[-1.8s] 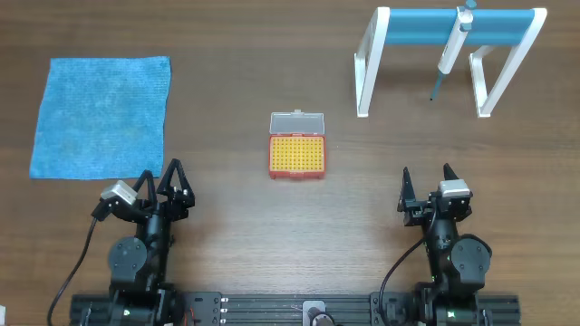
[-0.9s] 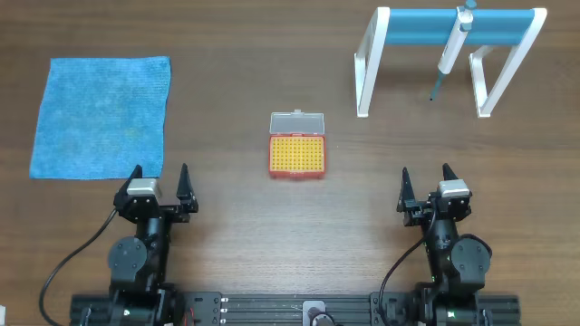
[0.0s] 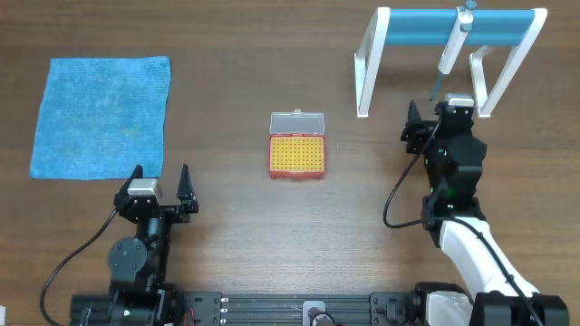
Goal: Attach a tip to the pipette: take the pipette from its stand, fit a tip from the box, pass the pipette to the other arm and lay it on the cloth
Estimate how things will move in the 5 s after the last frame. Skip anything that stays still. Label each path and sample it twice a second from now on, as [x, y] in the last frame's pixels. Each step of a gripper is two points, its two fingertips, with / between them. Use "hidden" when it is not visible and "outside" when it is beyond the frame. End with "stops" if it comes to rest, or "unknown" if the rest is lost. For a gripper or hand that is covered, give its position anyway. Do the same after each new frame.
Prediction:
white and blue pipette: [452, 49] [452, 49] [454, 48] [393, 81] [333, 114] [299, 131] [304, 128] [304, 127] [303, 125] stops
right gripper: [412, 100]/[450, 98] [432, 67]/[465, 66] [445, 58]/[459, 59] [383, 89]/[398, 88] [321, 119]/[337, 117] [288, 138]/[304, 132] [294, 136]/[312, 131] stops

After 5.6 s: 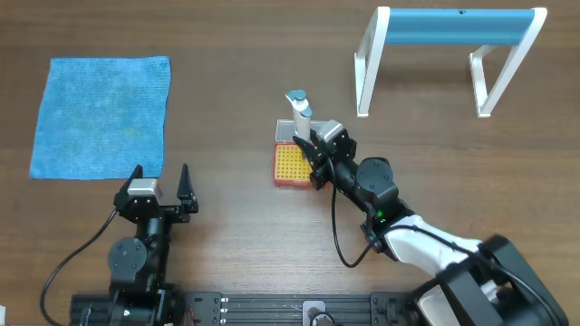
white and blue pipette: [302, 125] [294, 115] [266, 158] [263, 153] [261, 149] [259, 158] [256, 171] [256, 174] [228, 167] [160, 158] [95, 124]
yellow pipette tip: [304, 160] [295, 154] [298, 219] [287, 221] [277, 222] [275, 237] [278, 253] [270, 253] [245, 242] [190, 236] hidden
left gripper: [139, 165]/[185, 163] [139, 165]/[185, 163] [139, 165]/[185, 163] [160, 167]/[196, 167] [180, 169]/[208, 171] [206, 171]/[222, 182] [232, 149]/[245, 164] [261, 136]/[265, 145] [236, 127]/[237, 135] [160, 122]/[159, 130] [93, 88]/[95, 94]
right gripper: [294, 137]/[311, 129] [283, 126]/[302, 119] [265, 180]/[275, 172] [259, 176]/[269, 170] [254, 172]/[263, 167] [252, 181]/[260, 177] [251, 197]/[259, 191] [252, 199]/[259, 193] [279, 189]/[287, 181] [312, 178]/[315, 179] [318, 171]/[320, 173]

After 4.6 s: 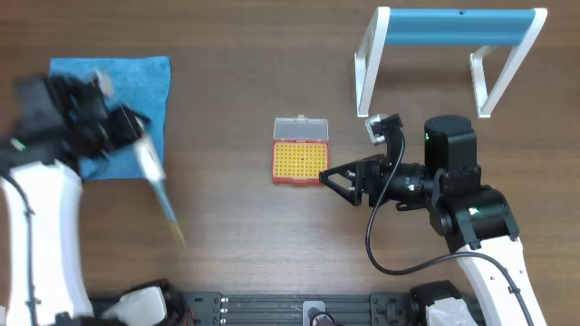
white and blue pipette: [147, 156] [82, 116] [83, 102] [99, 105] [97, 108] stops
yellow pipette tip: [179, 235] hidden hidden hidden hidden [88, 174] stops
left gripper: [145, 121]/[143, 129] [80, 80]/[82, 85] [82, 74]/[96, 78] [94, 73]/[109, 76] [74, 50]/[99, 53] [54, 27]/[89, 30] [88, 88]/[129, 89] [131, 158]/[173, 156] [149, 177]/[183, 170] [156, 186]/[188, 177] [142, 179]/[180, 171]
right gripper: [319, 176]/[321, 178] [317, 169]/[320, 171] [320, 127]/[324, 131] [321, 123]/[324, 129] [332, 138]/[354, 131] [343, 153]/[384, 133] [362, 189]/[411, 166] [379, 223]/[433, 198] [389, 204]/[444, 189] [397, 174]/[452, 169] [387, 171]/[440, 161]

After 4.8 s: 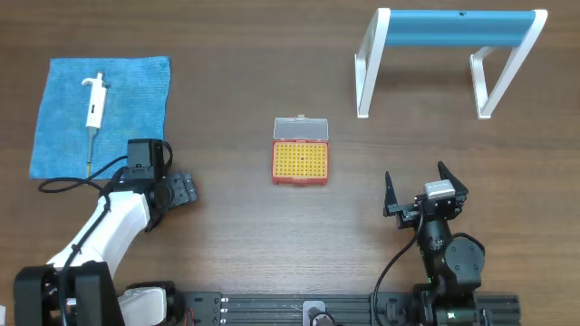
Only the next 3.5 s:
left gripper: [156, 186]/[188, 177] [122, 168]/[166, 161] [105, 159]/[155, 152] [113, 163]/[160, 155] [122, 167]/[164, 158] [127, 169]/[167, 160] stops

